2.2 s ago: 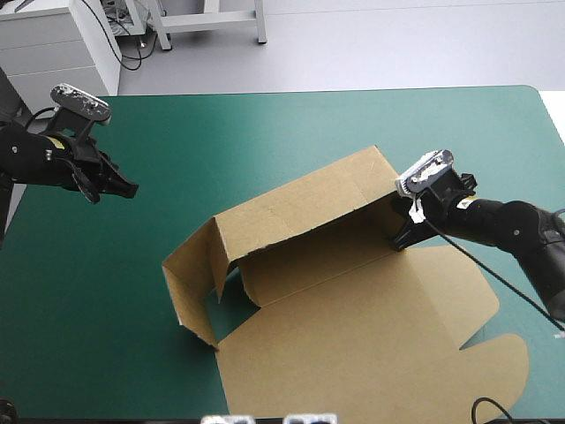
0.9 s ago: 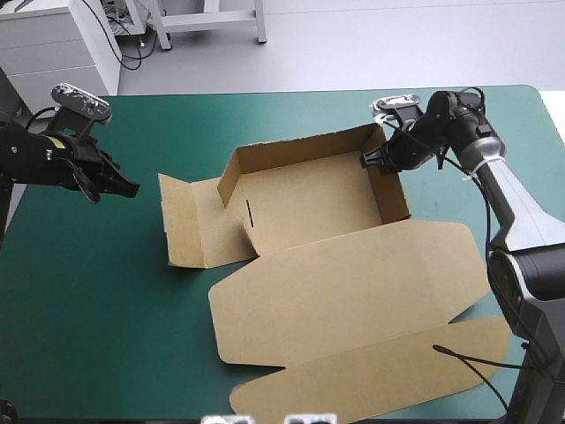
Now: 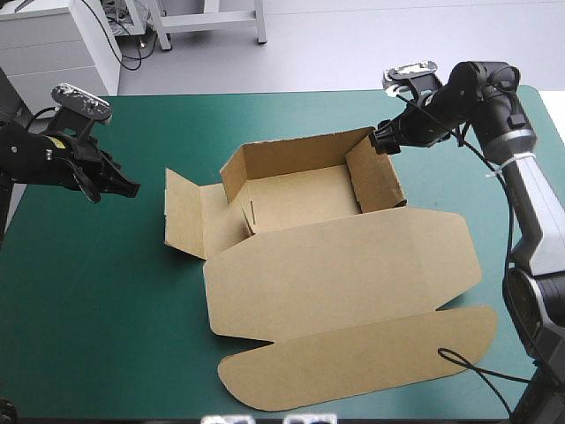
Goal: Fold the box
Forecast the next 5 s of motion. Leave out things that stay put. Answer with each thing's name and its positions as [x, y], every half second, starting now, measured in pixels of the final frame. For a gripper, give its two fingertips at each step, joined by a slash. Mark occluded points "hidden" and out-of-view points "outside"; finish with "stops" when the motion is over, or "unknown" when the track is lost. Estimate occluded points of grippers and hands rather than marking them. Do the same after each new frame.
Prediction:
brown cardboard box: [335, 265] [335, 265] [335, 265] [336, 273] [380, 210] [389, 201] [382, 202] [382, 202] [387, 202] [391, 202] [401, 202]
left gripper: [112, 168]/[115, 172] [112, 168]/[115, 172] [116, 168]/[119, 172] [116, 169]/[119, 173] [113, 163]/[116, 168] [105, 177]/[108, 180] [169, 198]/[169, 201] [209, 187]/[210, 191] [240, 170]/[241, 174] [249, 169]/[250, 173] [261, 159]/[261, 164]
right gripper: [379, 153]/[399, 151] [374, 181]/[407, 174] [369, 196]/[401, 188] [378, 191]/[387, 188] [459, 130]/[469, 128] [472, 128]/[482, 126] stops

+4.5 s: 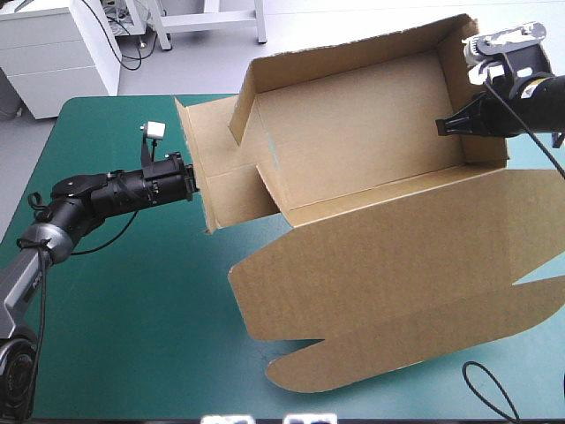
brown cardboard box: [390, 202] [401, 202] [407, 203] [394, 199] [371, 189] [361, 183] [339, 190] [334, 197] [331, 211] [328, 224] [327, 248]
left gripper: [249, 170]/[250, 173] [261, 160]/[261, 164] [269, 150]/[271, 159] [269, 137]/[277, 152] [262, 125]/[276, 134] [248, 126]/[265, 125] [239, 128]/[252, 127] [228, 128]/[240, 128] [230, 136]/[242, 136] [231, 143]/[243, 143] [239, 160]/[249, 161]
right gripper: [467, 127]/[477, 125] [469, 127]/[479, 125] [470, 127]/[480, 125] [460, 125]/[470, 123] [444, 120]/[453, 119] [435, 117]/[445, 116] [417, 120]/[427, 119] [407, 130]/[416, 129] [402, 141]/[411, 140] [397, 152]/[406, 151] [393, 176]/[402, 176]

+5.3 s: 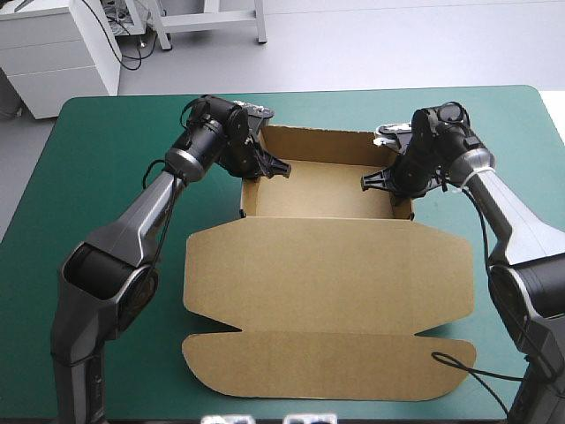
brown cardboard box: [328, 269] [336, 279] [341, 284] [341, 284] [341, 284] [341, 284] [341, 284] [341, 284] [341, 285] [363, 277] [444, 246]
left gripper: [247, 177]/[256, 178] [249, 192]/[261, 195] [245, 193]/[265, 203] [234, 182]/[260, 192] [193, 163]/[216, 179] [112, 225]/[135, 259] [130, 334]/[148, 373] [135, 342]/[154, 381] stops
right gripper: [393, 200]/[401, 200] [394, 205]/[406, 204] [387, 208]/[415, 203] [380, 203]/[419, 196] [381, 185]/[421, 178] [383, 184]/[423, 177] [383, 184]/[422, 177] [380, 189]/[420, 182] [379, 200]/[412, 195] [414, 192]/[423, 191] [507, 166]/[516, 166]

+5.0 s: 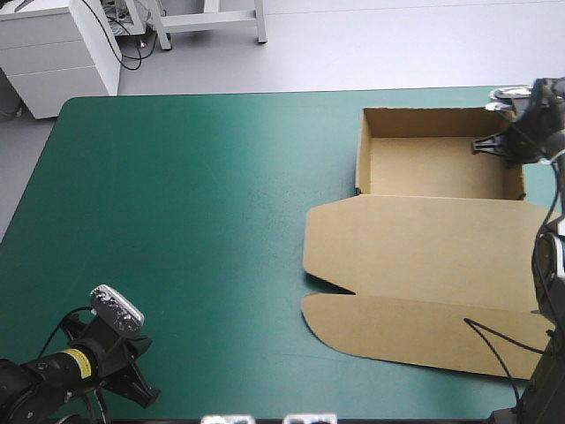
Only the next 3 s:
brown cardboard box: [444, 246] [487, 239] [491, 237] stops
right gripper: [507, 166]/[516, 166] [563, 176]/[563, 178] [560, 161]/[563, 166] [531, 139]/[551, 142] [481, 196]/[522, 188] [465, 283]/[495, 259] [450, 371]/[467, 331]

